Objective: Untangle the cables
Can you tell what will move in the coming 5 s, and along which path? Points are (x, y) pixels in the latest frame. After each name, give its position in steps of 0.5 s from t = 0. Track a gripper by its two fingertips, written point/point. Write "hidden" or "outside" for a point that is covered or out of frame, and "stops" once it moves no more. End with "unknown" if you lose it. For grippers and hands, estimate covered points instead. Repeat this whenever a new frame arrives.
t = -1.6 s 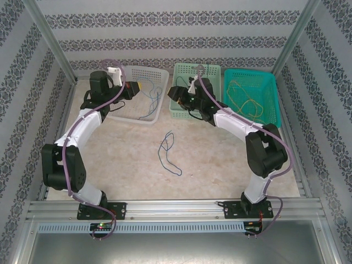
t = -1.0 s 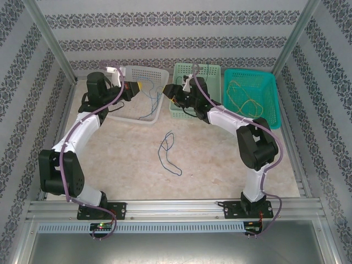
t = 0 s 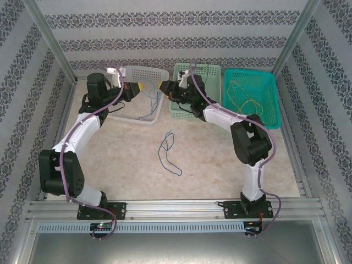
blue cable: (152, 97) (152, 98) (152, 98) (151, 98) (147, 97) (144, 95) (144, 103) stops
blue cable: (168, 152) (168, 152) (168, 152) (168, 152) (168, 152) (168, 152) (168, 152) (168, 152) (170, 153) (175, 151) (176, 136)
robot's left gripper: (141, 85)/(141, 85) (141, 85)/(141, 85) (141, 85)/(141, 85) (137, 86)/(137, 86) (132, 89)/(132, 89) (123, 84)/(123, 84) (122, 99)/(134, 92) (120, 103)/(137, 98) (119, 114)/(135, 109) (119, 114)/(135, 109) (143, 117)/(157, 117)
robot's right gripper: (159, 86)/(161, 89) (158, 86)/(159, 88) (159, 90)/(159, 90) (175, 91)/(175, 91) (172, 86)/(172, 87) (164, 87)/(171, 92) (168, 115)/(177, 117) (167, 144)/(175, 143) (166, 160)/(173, 158) (175, 161)/(176, 161) (175, 144)/(175, 144)

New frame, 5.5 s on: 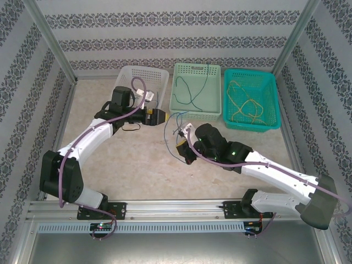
blue cable: (176, 134) (178, 135) (178, 133) (178, 129) (177, 125) (177, 122) (178, 123) (180, 116) (185, 135) (185, 139) (184, 134)
robot's left gripper: (159, 115)/(168, 117) (164, 116)/(171, 118) (172, 123)/(177, 124) (176, 120)/(176, 120) (165, 105)/(165, 105) (162, 106)/(162, 106) (162, 108)/(162, 108) (160, 100)/(160, 100) (167, 112)/(167, 112) (169, 113)/(169, 113) (168, 109)/(168, 109)
robot's right gripper: (177, 147)/(177, 147) (180, 148)/(180, 148) (181, 146)/(181, 146) (186, 139)/(186, 139) (219, 134)/(219, 134) (217, 143)/(217, 143) (219, 146)/(219, 148) (231, 128)/(236, 137) (187, 109)/(196, 110) (171, 110)/(178, 109) (171, 112)/(172, 112)

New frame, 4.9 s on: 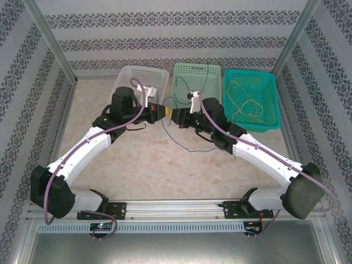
blue cable: (184, 134) (183, 134) (182, 139) (173, 128) (155, 101) (136, 73) (126, 71) (133, 87) (138, 99) (135, 102) (131, 104)
robot's left gripper: (168, 110)/(168, 110) (167, 112)/(167, 112) (167, 118)/(167, 118) (167, 120)/(167, 120) (151, 93)/(151, 93) (117, 62)/(117, 62) (105, 63)/(105, 63) (115, 79)/(115, 79) (127, 93)/(127, 93) (119, 104)/(135, 103) (111, 86)/(129, 86)
robot's right gripper: (170, 112)/(173, 112) (184, 109)/(184, 109) (197, 101)/(197, 101) (195, 100)/(198, 89) (233, 92)/(261, 89) (233, 109)/(257, 111) (232, 112)/(255, 114) (232, 113)/(255, 115) (231, 118)/(254, 121) (232, 120)/(254, 124) (231, 120)/(253, 124)

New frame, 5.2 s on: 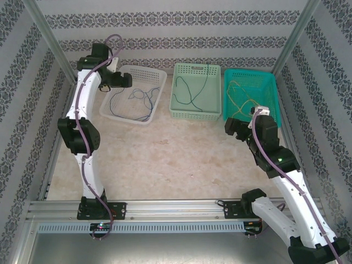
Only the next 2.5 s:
robot's left gripper: (109, 85)/(128, 85) (104, 93)/(123, 92) (97, 118)/(118, 117) (102, 122)/(122, 123) stops
robot's right gripper: (231, 120)/(253, 124) (231, 125)/(253, 128) (233, 134)/(254, 136) (227, 126)/(246, 126) (228, 123)/(247, 124) (229, 121)/(248, 122)

